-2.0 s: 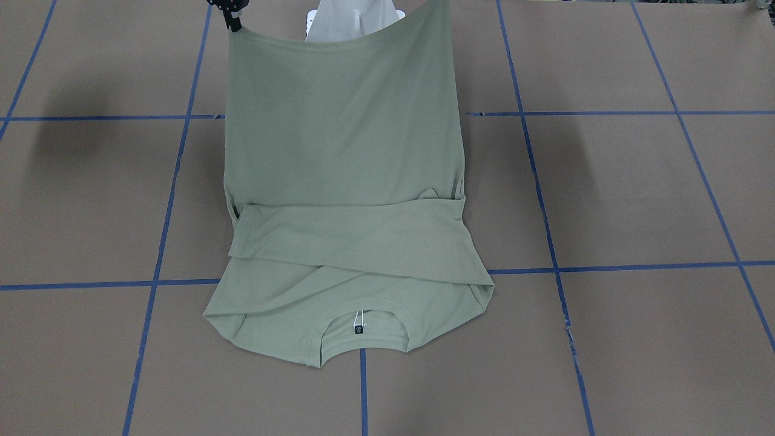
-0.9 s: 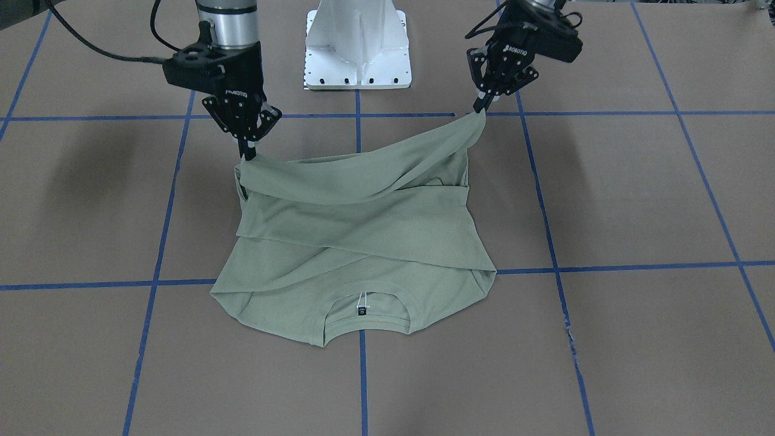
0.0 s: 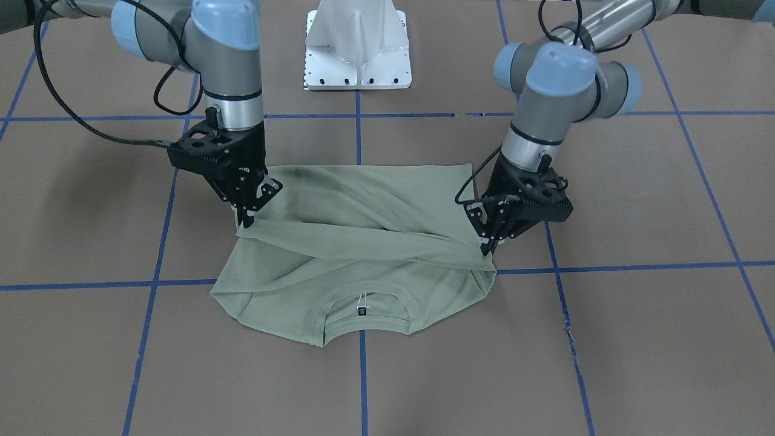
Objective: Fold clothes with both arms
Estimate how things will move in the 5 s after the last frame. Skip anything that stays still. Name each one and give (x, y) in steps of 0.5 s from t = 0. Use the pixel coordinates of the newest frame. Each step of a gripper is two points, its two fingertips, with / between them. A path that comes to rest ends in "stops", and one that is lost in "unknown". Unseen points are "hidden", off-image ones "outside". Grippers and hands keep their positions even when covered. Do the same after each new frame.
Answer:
robot's left gripper: (487, 253)/(486, 253) (497, 288)/(496, 288) (496, 288)/(495, 288) (499, 288)/(493, 287) (518, 264)/(477, 256) (517, 202)/(479, 191) (489, 177)/(458, 167) (479, 171)/(453, 163) (466, 169)/(457, 166) (466, 169)/(461, 167) (469, 170)/(468, 170)
robot's right gripper: (247, 228)/(245, 227) (239, 281)/(237, 280) (225, 292)/(223, 292) (224, 293)/(221, 292) (248, 276)/(212, 269) (254, 263)/(207, 256) stops

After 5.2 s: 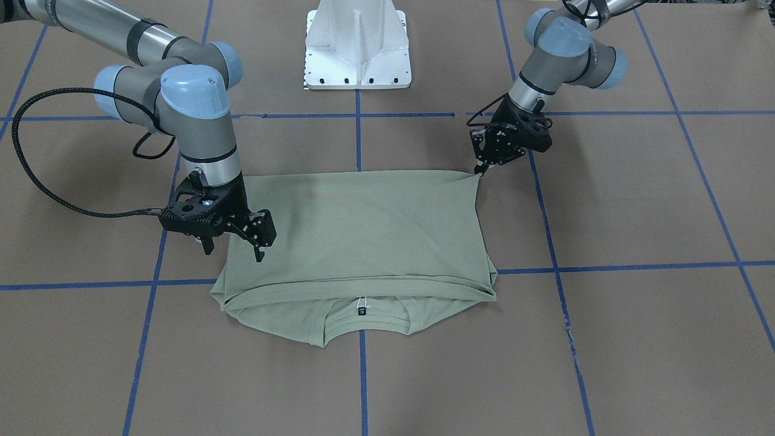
sage green shirt: (357, 249) (386, 269) (415, 288) (440, 305) (440, 305) (440, 305) (440, 305) (440, 305) (440, 305) (423, 297) (397, 284)
robot's left gripper: (477, 175)/(476, 175) (541, 229)/(540, 228) (579, 344)/(578, 344) (603, 369)/(583, 364) (620, 352)/(570, 337) stops
robot's right gripper: (259, 260)/(213, 253) (260, 259)/(214, 252) (269, 254)/(222, 249) (306, 253)/(260, 249) (371, 291)/(326, 286) (355, 305)/(318, 301) (344, 304)/(310, 302) (336, 305)/(321, 304) (330, 291)/(329, 291) (300, 226)/(299, 226) (274, 200)/(271, 200)

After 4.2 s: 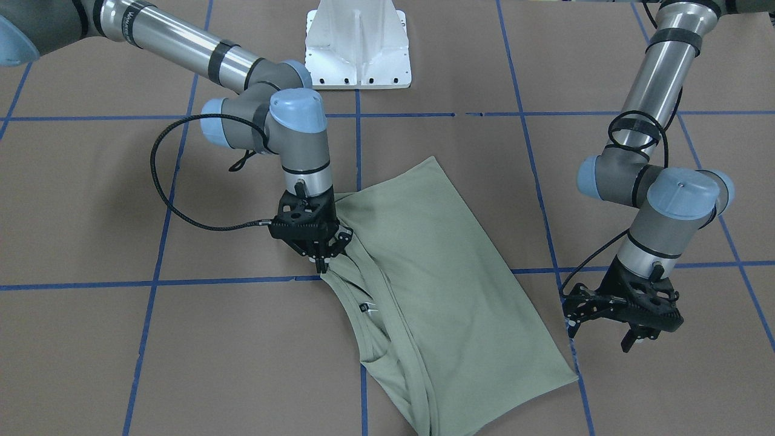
sage green shirt: (440, 305) (414, 293) (389, 280) (367, 269) (367, 269) (367, 269) (367, 269) (366, 268) (363, 267) stops
robot's left gripper: (621, 348)/(572, 335) (620, 349)/(571, 335) (619, 348)/(570, 335) (618, 348)/(569, 334) (617, 347)/(568, 333) (617, 346)/(568, 333) (618, 345)/(569, 331) (617, 345)/(569, 331) (617, 345)/(568, 331) (614, 344)/(566, 330) (600, 335)/(553, 320)
robot's right gripper: (323, 272)/(321, 272) (290, 210)/(289, 210) (274, 200)/(266, 200) (313, 194)/(275, 193) (338, 169)/(297, 174) (340, 155)/(303, 161) (323, 161)/(309, 164) (317, 162)/(314, 162) (296, 160)/(295, 160) (289, 153)/(278, 153) (323, 155)/(281, 156)

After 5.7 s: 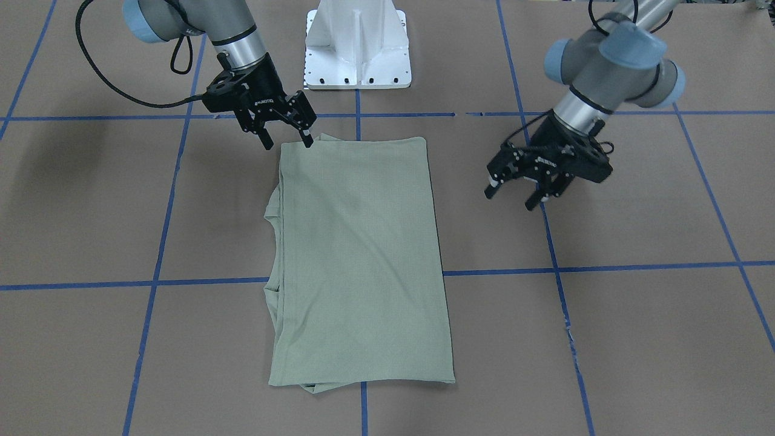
robot's left gripper: (525, 210)/(488, 198) (458, 137)/(429, 132) (428, 146)/(401, 145) (428, 149)/(402, 148) (426, 145)/(399, 144) (426, 145)/(399, 145) (426, 145)/(399, 145) (423, 145)/(397, 145) (412, 149)/(404, 149) stops
robot's right gripper: (309, 148)/(273, 150) (302, 150)/(270, 149) (303, 149)/(271, 148) (303, 150)/(271, 149) (304, 150)/(272, 149) (305, 149)/(273, 149) (306, 149)/(273, 149) (306, 149)/(274, 148) (308, 148)/(276, 147) (316, 153)/(289, 149) (323, 159)/(299, 152)

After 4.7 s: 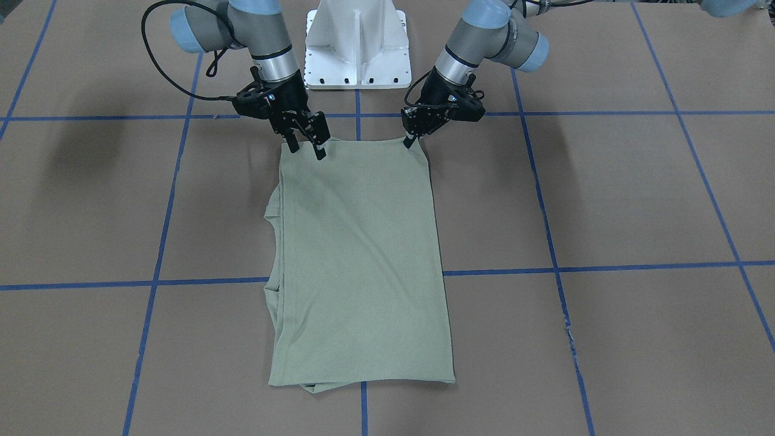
sage green shirt: (360, 265) (360, 265) (360, 265) (360, 265) (360, 265) (360, 265) (360, 265) (360, 258) (361, 239) (362, 221) (365, 213)
robot's left gripper: (407, 147)/(406, 147) (408, 148)/(407, 148) (409, 148)/(408, 148) (409, 148)/(408, 148) (407, 147)/(406, 147) (407, 147)/(406, 147) (407, 147)/(406, 147) (408, 147)/(406, 147) (407, 147)/(406, 147) (401, 119)/(400, 118) (405, 46)/(403, 46)
robot's right gripper: (321, 159)/(297, 153) (324, 156)/(299, 149) (326, 153)/(301, 146) (328, 157)/(308, 151) (327, 159)/(308, 154) (325, 160)/(303, 153) (324, 160)/(304, 153) (322, 158)/(309, 154) (317, 156)/(316, 156) (313, 135)/(312, 135) (307, 79)/(305, 79)

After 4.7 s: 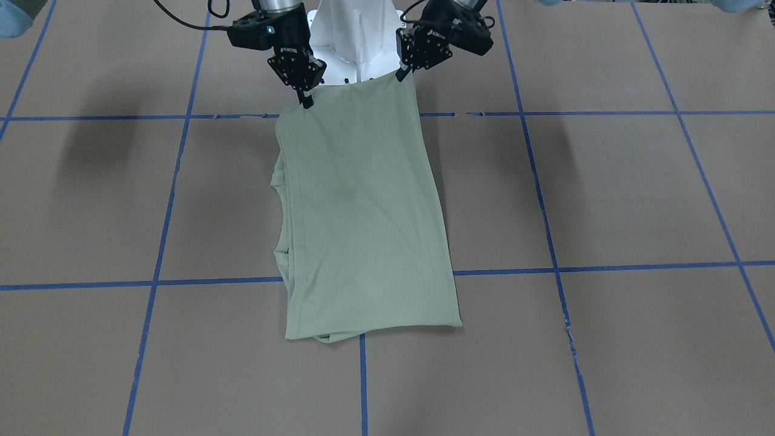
sage green shirt: (362, 212) (367, 214) (372, 215) (374, 221) (376, 228) stops
robot's left gripper: (401, 79)/(399, 79) (408, 58)/(406, 57) (426, 144)/(424, 144) (446, 218)/(444, 218) (448, 245)/(446, 245) (445, 259)/(443, 259) (452, 264)/(441, 265) (486, 260)/(441, 254) (500, 261)/(454, 252) stops
robot's right gripper: (308, 107)/(307, 106) (310, 84)/(309, 83) (331, 139)/(330, 138) (329, 206)/(328, 205) (331, 228)/(329, 227) (328, 239)/(327, 239) (331, 250)/(323, 247) (361, 242)/(324, 231) (364, 228)/(321, 221) (348, 243)/(306, 237) (319, 281)/(274, 272)

